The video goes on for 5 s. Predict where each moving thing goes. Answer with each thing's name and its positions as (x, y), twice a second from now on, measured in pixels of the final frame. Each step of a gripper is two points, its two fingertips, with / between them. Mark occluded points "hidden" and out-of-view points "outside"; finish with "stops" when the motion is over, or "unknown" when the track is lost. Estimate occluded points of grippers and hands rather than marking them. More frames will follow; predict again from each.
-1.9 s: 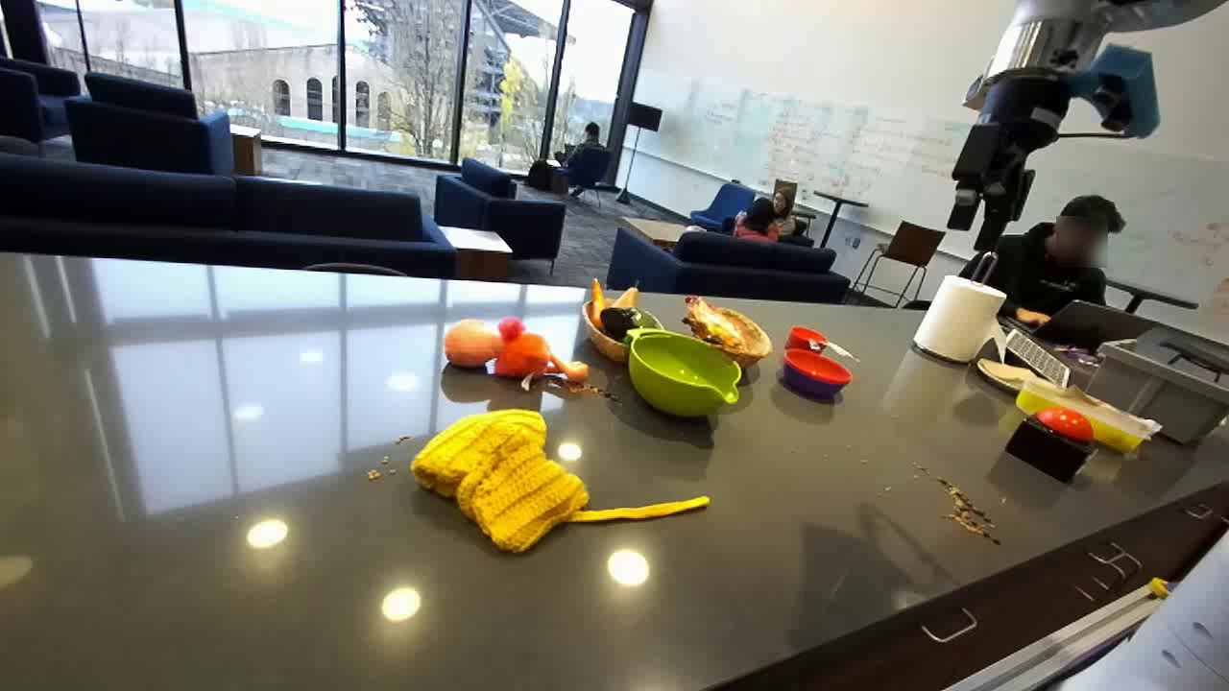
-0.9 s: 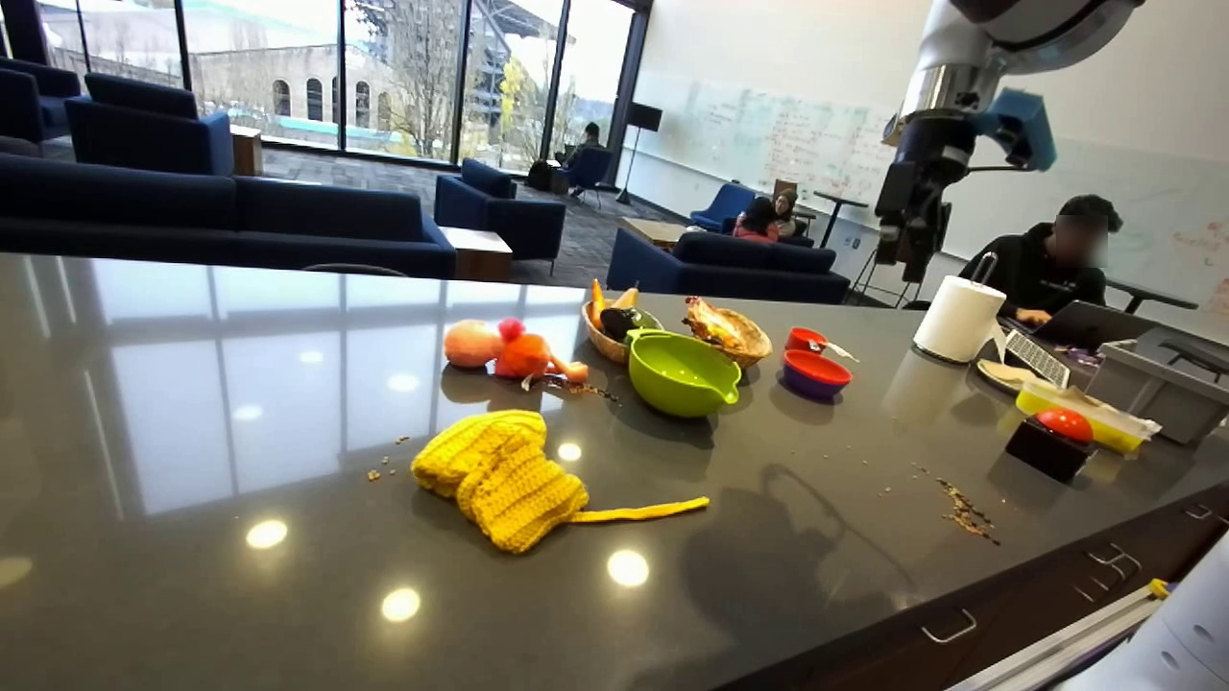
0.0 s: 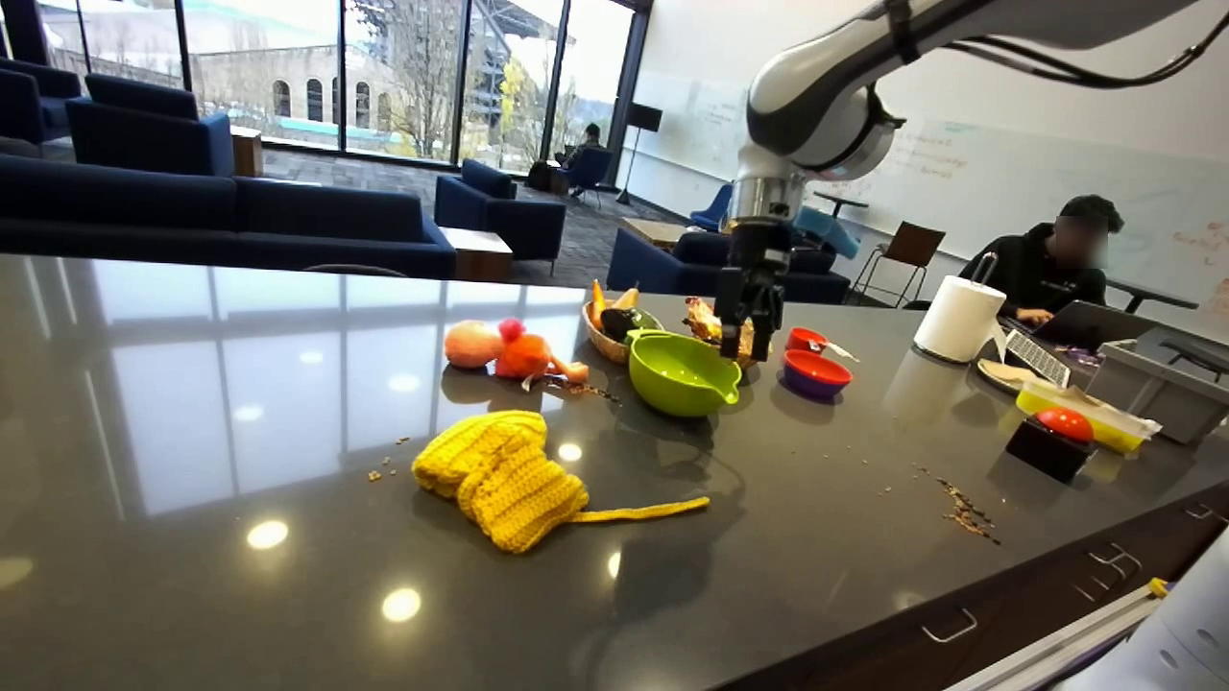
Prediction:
yellow knitted cloth: (501, 478) (501, 478) (501, 478) (501, 478) (501, 478) (501, 478) (497, 489) (495, 487) (492, 464) (484, 403) (444, 417)
gripper: (758, 362)/(730, 359) (691, 400)/(657, 396) (646, 405)/(607, 398) (612, 428)/(574, 430) (577, 436)/(545, 459) (539, 431)/(505, 456) (516, 462)/(484, 486) (502, 479)/(487, 492) (497, 443)/(490, 449) (488, 383)/(482, 388) (448, 390)/(441, 395)

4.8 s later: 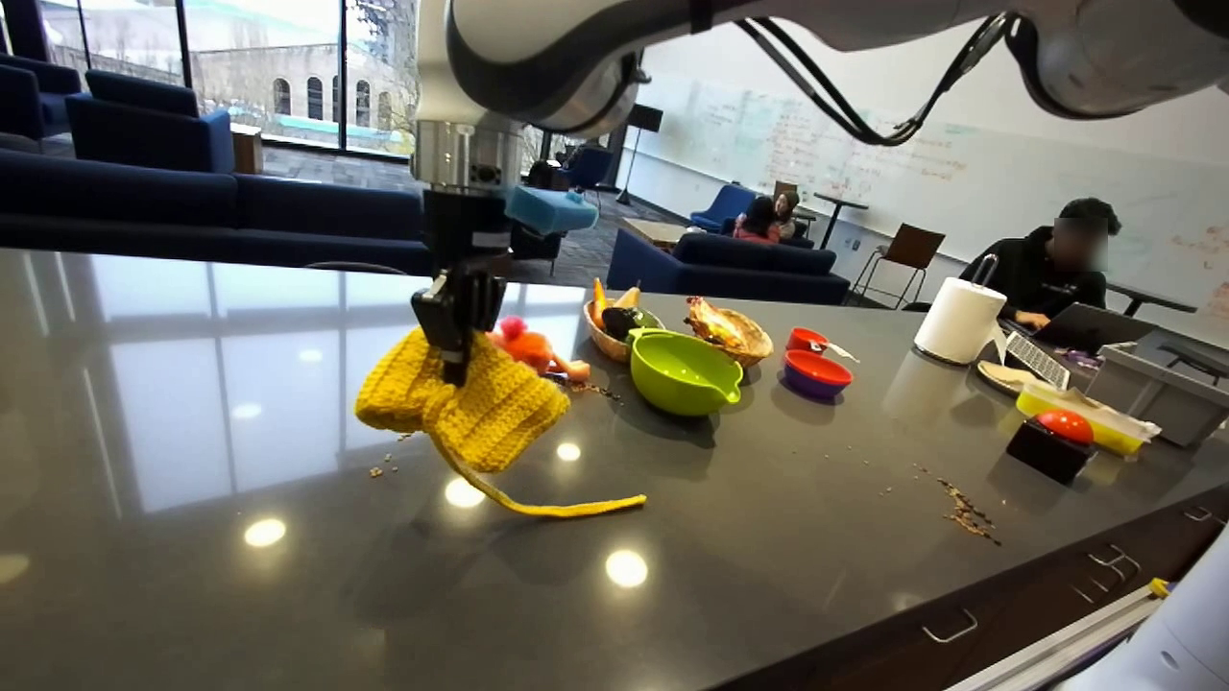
yellow knitted cloth: (461, 399) (418, 444) (395, 492) (388, 517) (415, 495) (461, 447) (516, 403) (541, 385) (521, 380) (455, 399) (410, 441)
gripper: (467, 377)/(460, 381) (423, 415)/(416, 421) (400, 463)/(395, 469) (390, 501)/(386, 507) (422, 489)/(419, 494) (471, 442)/(467, 446) (526, 398)/(523, 401) (568, 364)/(565, 366) (526, 371)/(522, 372) (454, 378)/(449, 380) (412, 434)/(408, 437)

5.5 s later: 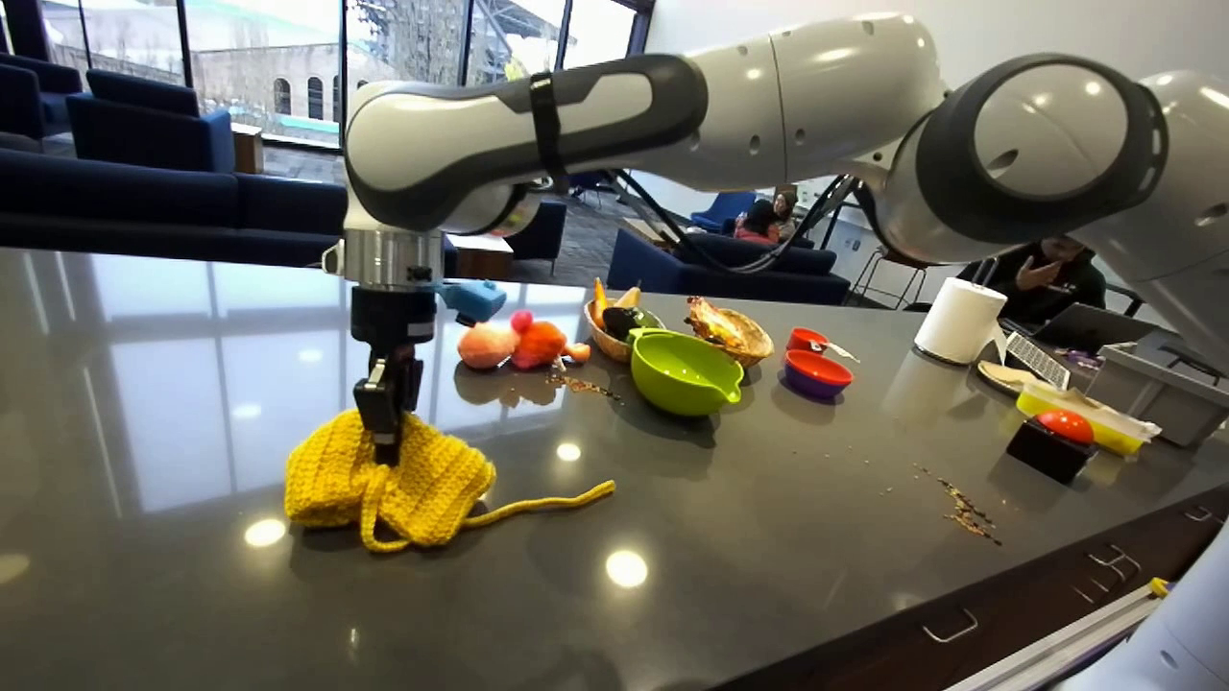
yellow knitted cloth: (390, 480) (413, 446) (458, 410) (514, 383) (547, 364) (560, 347) (572, 330) (654, 336) (776, 341) (899, 336) (973, 333)
gripper: (394, 456)/(390, 461) (425, 429)/(422, 435) (469, 404)/(466, 409) (528, 371)/(525, 376) (565, 347)/(562, 352) (553, 331)/(549, 336) (570, 308)/(564, 313) (654, 314)/(647, 318) (778, 326)/(771, 329) (904, 325)/(896, 327) (995, 319)/(986, 319)

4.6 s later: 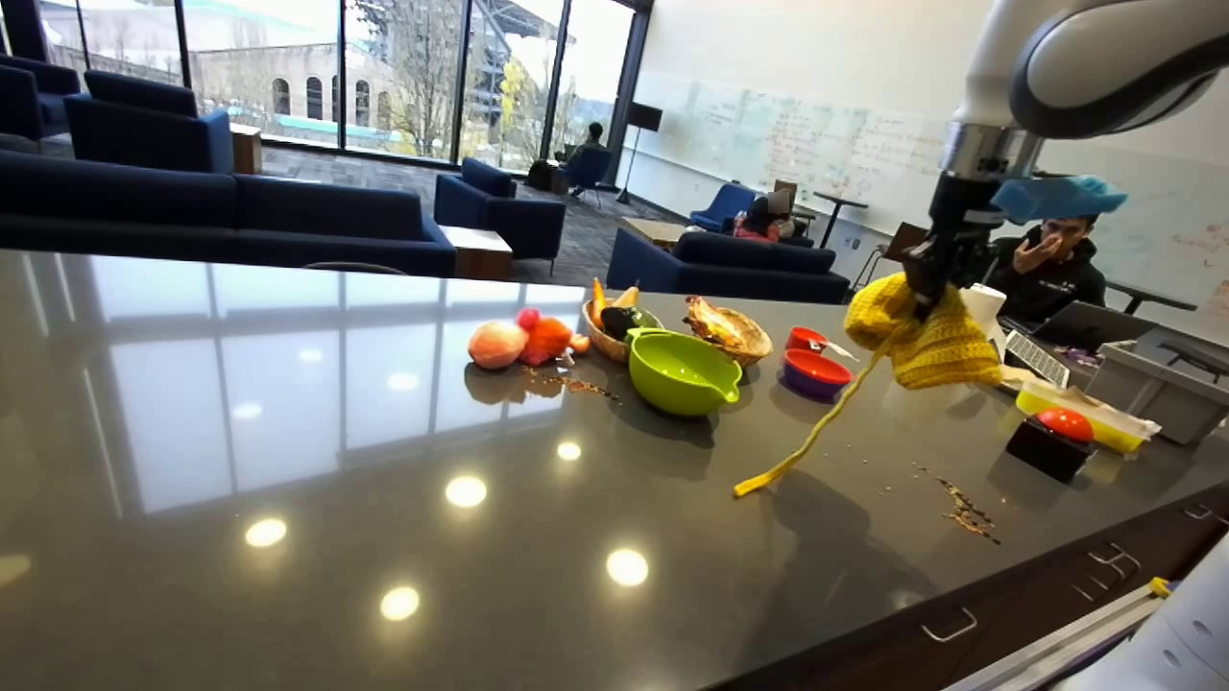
yellow knitted cloth: (924, 334) (985, 332) (950, 343) (924, 355) (964, 379) (1011, 416) (1046, 455) (1050, 469) (1049, 479) (1036, 491) (1022, 503)
gripper: (929, 322)/(921, 323) (1000, 320)/(990, 320) (963, 339)/(954, 338) (940, 348)/(930, 347) (981, 370)/(970, 369) (1034, 410)/(1021, 408) (1070, 452)/(1056, 450) (1084, 474)/(1069, 471) (1079, 479)/(1065, 475) (1067, 481)/(1053, 478) (1071, 507)/(1057, 503)

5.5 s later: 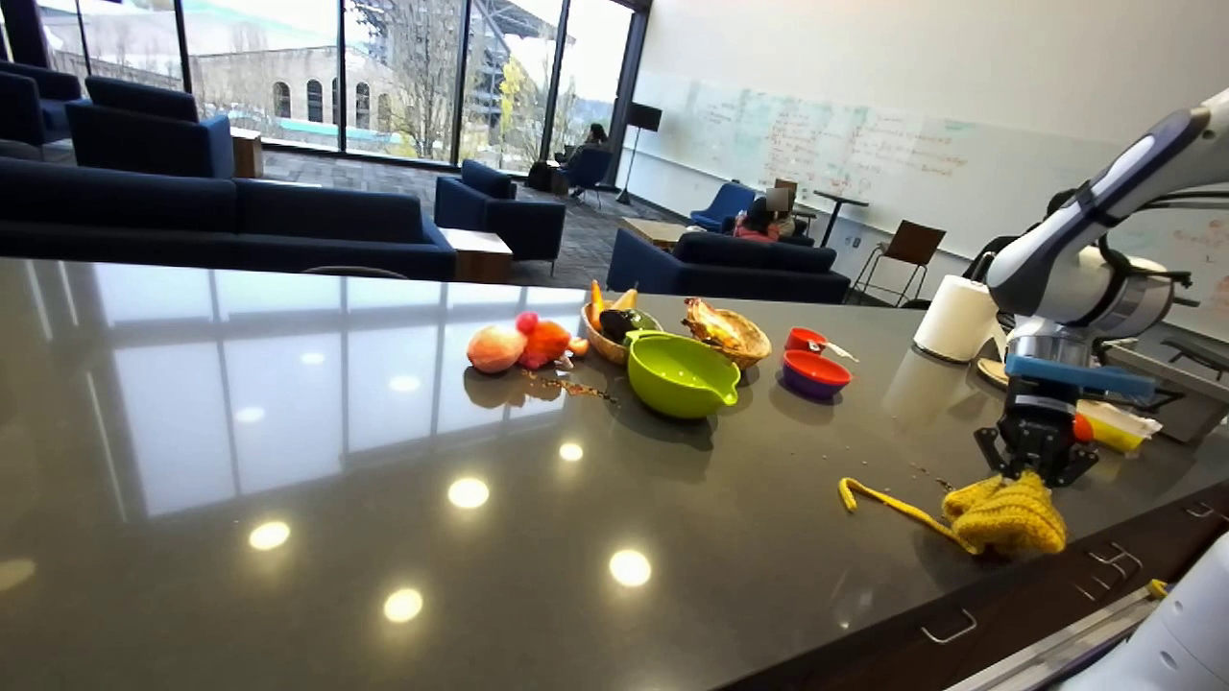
yellow knitted cloth: (1006, 516) (971, 502) (933, 493) (892, 463) (861, 441) (871, 441) (901, 440) (934, 447) (958, 463) (983, 486) (1005, 516)
brown crumbs: (966, 511) hidden hidden hidden (914, 476) stops
gripper: (1031, 515)/(1018, 511) (985, 499)/(974, 495) (931, 489)/(921, 485) (886, 458)/(877, 455) (860, 432)/(852, 429) (879, 434)/(870, 432) (906, 433)/(896, 431) (947, 441)/(935, 437) (969, 457)/(957, 453) (997, 481)/(984, 476) (1021, 506)/(1008, 501)

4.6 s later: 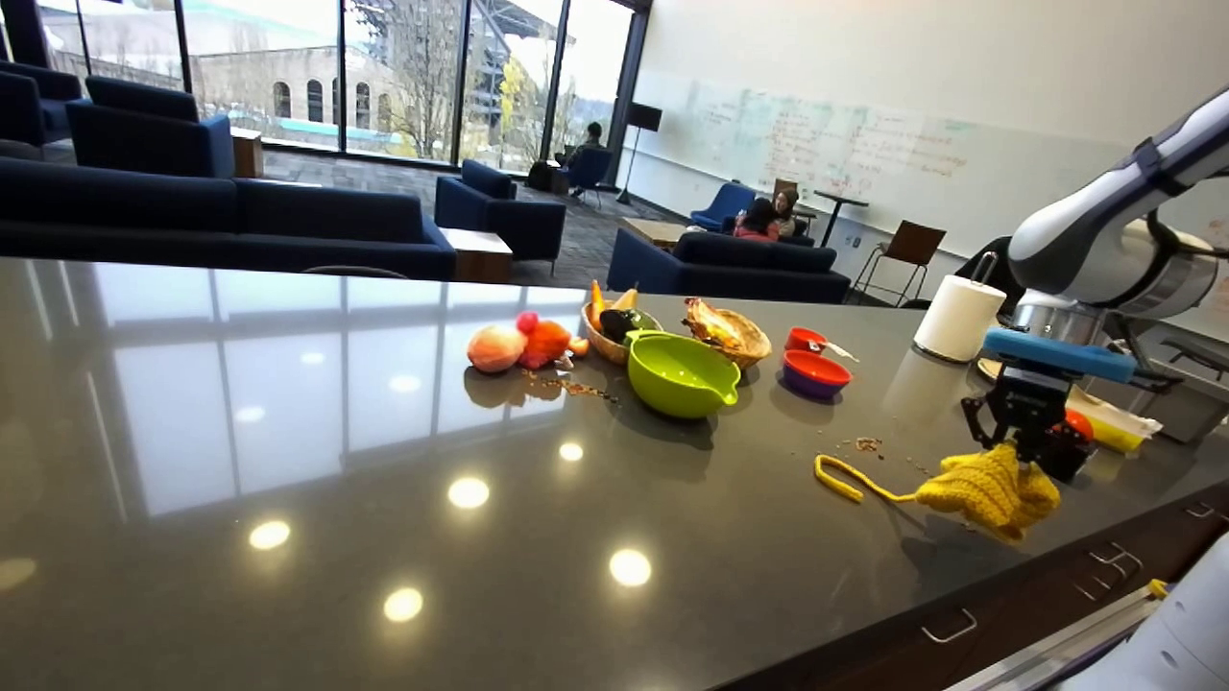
yellow knitted cloth: (989, 491) (1008, 521) (1002, 532) (994, 529) (986, 526) (977, 522) (962, 507) (943, 487) (922, 466) (888, 445) (864, 430)
brown crumbs: (914, 476) (914, 476) (914, 476) (914, 476) (914, 476) (913, 475) (907, 470) (895, 461) (883, 453) hidden hidden
gripper: (1003, 486)/(990, 481) (1023, 511)/(1010, 506) (1016, 525)/(1004, 520) (1004, 529)/(992, 524) (973, 527)/(962, 522) (964, 523)/(953, 518) (946, 507)/(936, 502) (928, 487)/(919, 482) (912, 467)/(903, 463) (878, 443)/(870, 439) (848, 430)/(841, 426)

